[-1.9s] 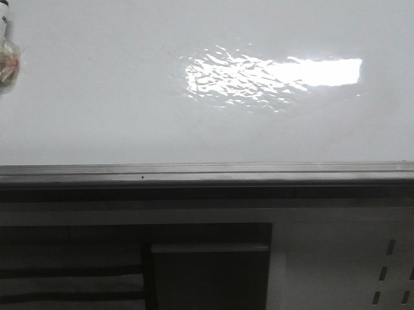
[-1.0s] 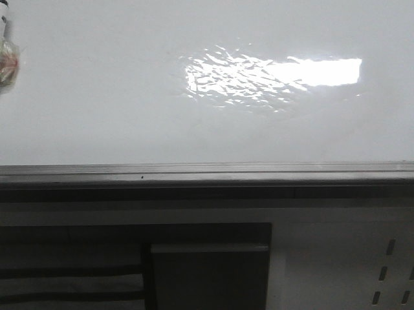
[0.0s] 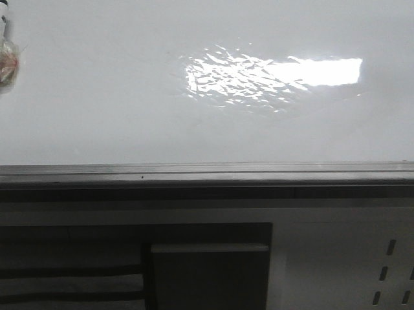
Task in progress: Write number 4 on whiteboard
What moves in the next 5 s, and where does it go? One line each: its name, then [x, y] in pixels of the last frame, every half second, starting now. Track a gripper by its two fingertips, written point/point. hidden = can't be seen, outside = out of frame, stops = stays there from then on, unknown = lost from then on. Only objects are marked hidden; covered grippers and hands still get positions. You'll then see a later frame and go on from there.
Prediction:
white marker with taped red magnet: [3, 52] [3, 52] [3, 52] [3, 52] [3, 52] [3, 52] [10, 47] [30, 44] [100, 34] [142, 17] [153, 11]
robot's left gripper: outside outside outside outside outside outside/[28, 66] [15, 71]/[24, 72] [24, 56]/[31, 58] [106, 41]/[109, 45] [155, 4]/[157, 7] [157, 10]/[158, 15]

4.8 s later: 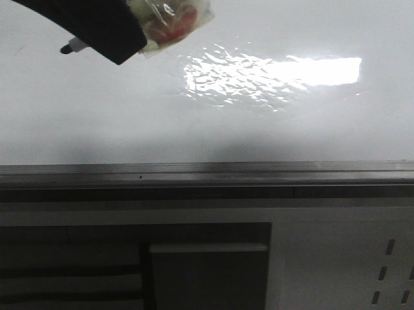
white marker with taped red magnet: [153, 11] [153, 11] [187, 16] [246, 23] [306, 30] [315, 22] [288, 25] [274, 64] [289, 73] [305, 83] [290, 74]
robot's left gripper: [157, 11]/[158, 14] [157, 10]/[158, 15] [157, 11]/[158, 15] outside outside outside outside outside outside outside outside
robot's right gripper: outside outside outside outside [362, 22]/[368, 24] outside [299, 7]/[307, 9] [280, 63]/[288, 64] [320, 72]/[327, 73] [311, 28]/[319, 30] [323, 37]/[328, 37]

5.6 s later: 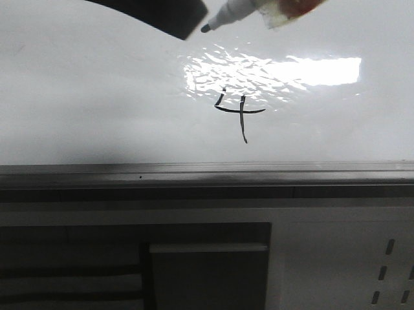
white marker with taped red magnet: [279, 3] [285, 2] [286, 2] [225, 4] [51, 18] hidden hidden hidden hidden hidden hidden
robot's left gripper: outside outside/[290, 2] outside/[286, 2] [226, 6]/[231, 8] [63, 26]/[70, 26] outside outside outside outside/[10, 73] outside outside

